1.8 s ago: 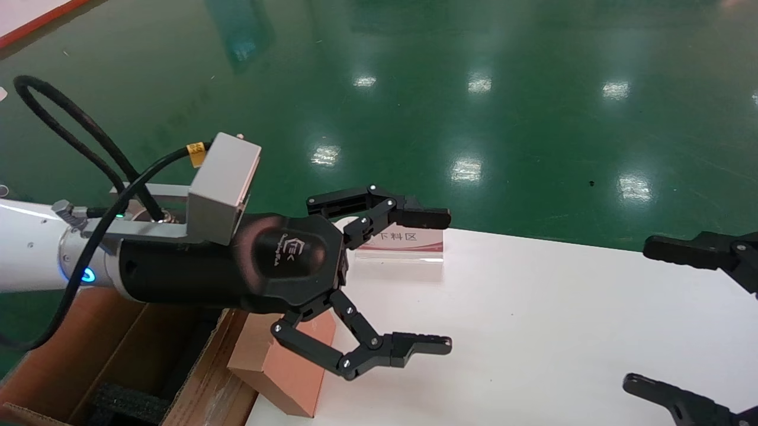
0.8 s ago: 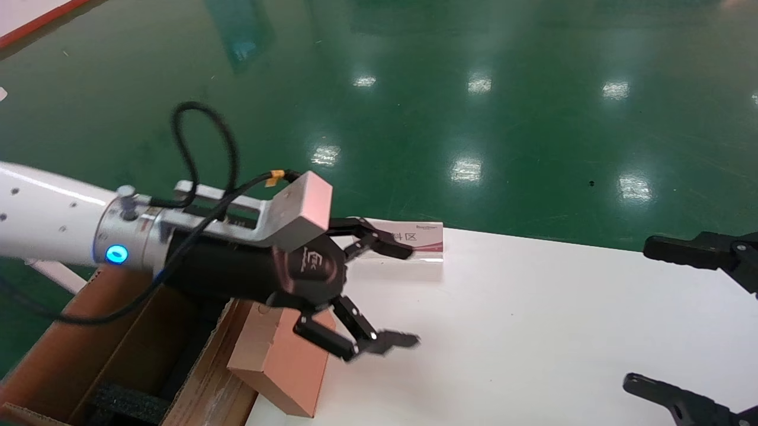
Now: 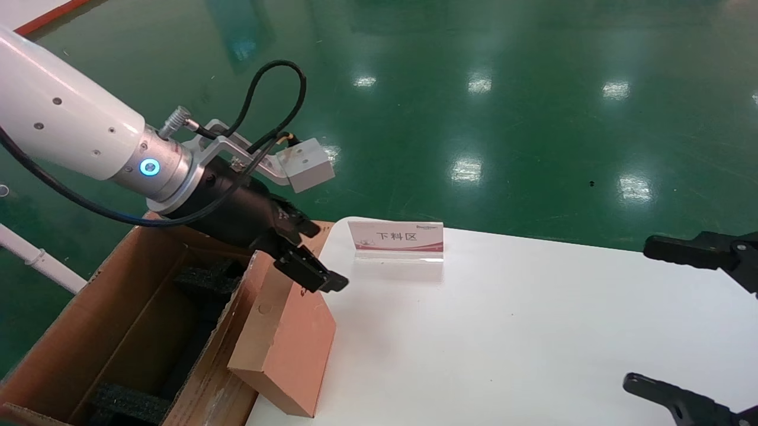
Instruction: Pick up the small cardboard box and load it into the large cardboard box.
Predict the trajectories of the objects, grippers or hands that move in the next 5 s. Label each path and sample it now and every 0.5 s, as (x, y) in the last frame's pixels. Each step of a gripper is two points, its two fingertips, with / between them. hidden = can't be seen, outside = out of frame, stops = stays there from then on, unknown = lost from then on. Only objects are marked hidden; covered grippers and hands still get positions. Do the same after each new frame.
small cardboard box: (284, 336) (284, 336) (284, 336) (284, 336) (284, 336) (284, 336) (284, 323) (288, 258) (291, 193) (253, 141) (155, 160)
robot's left gripper: (345, 290)/(329, 244) (303, 302)/(281, 261) (283, 306)/(257, 267) (292, 322)/(265, 284) (290, 335)/(265, 297) (290, 335)/(264, 298) (289, 334)/(266, 300) (286, 328)/(273, 308) (291, 254)/(283, 244) (257, 118)/(247, 107) (147, 150)/(138, 138)
robot's right gripper: (632, 388)/(645, 245) (632, 388)/(645, 245) (632, 388)/(645, 245) (632, 388)/(645, 245) (632, 388)/(645, 245) (632, 387)/(645, 245) (625, 376)/(638, 250) (610, 343)/(619, 269) (605, 314)/(608, 290) (605, 305)/(606, 298) (605, 305)/(606, 299)

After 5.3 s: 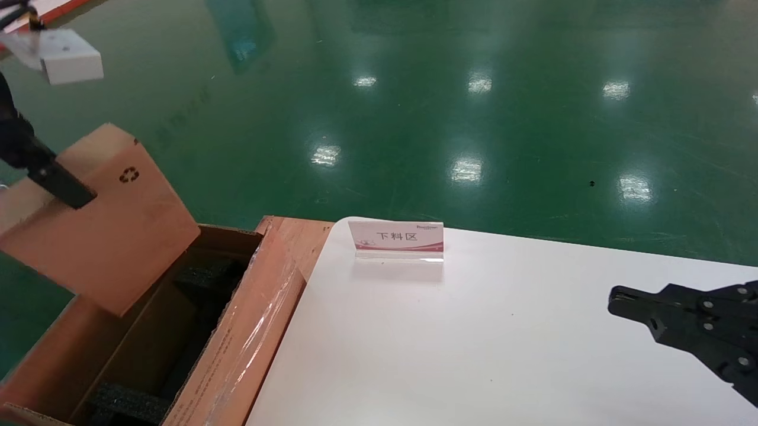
small cardboard box: (98, 220) (101, 262) (114, 278) (113, 281) (113, 289) (114, 298) (114, 305) (112, 307) (115, 315) (116, 322) (116, 326)
robot's left gripper: (109, 199)/(100, 188) (107, 242)/(98, 233) (124, 260)/(115, 252) (125, 265)/(116, 258) (120, 273)/(111, 266) (126, 285)/(117, 279) (119, 288)/(110, 282) (116, 287)/(108, 281) (119, 299)/(112, 293) (119, 306)/(112, 300) (119, 308)/(109, 300)
robot's right gripper: (605, 305)/(606, 299) (605, 309)/(607, 295) (607, 331)/(614, 277) (619, 367)/(632, 255) (631, 386)/(644, 246) stops

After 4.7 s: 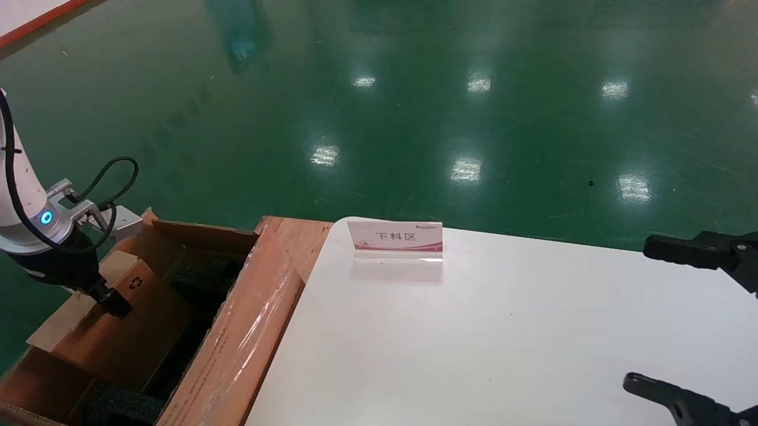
small cardboard box: (115, 324) (117, 328) (174, 365) (186, 373) stops
robot's left gripper: (118, 307)/(111, 301) (120, 309)/(107, 298) (150, 292)/(128, 270) (220, 234)/(196, 204) (303, 254)/(285, 218) (391, 298)/(380, 251) (452, 331)/(447, 264) (459, 346)/(460, 249) (440, 344)/(442, 234) stops

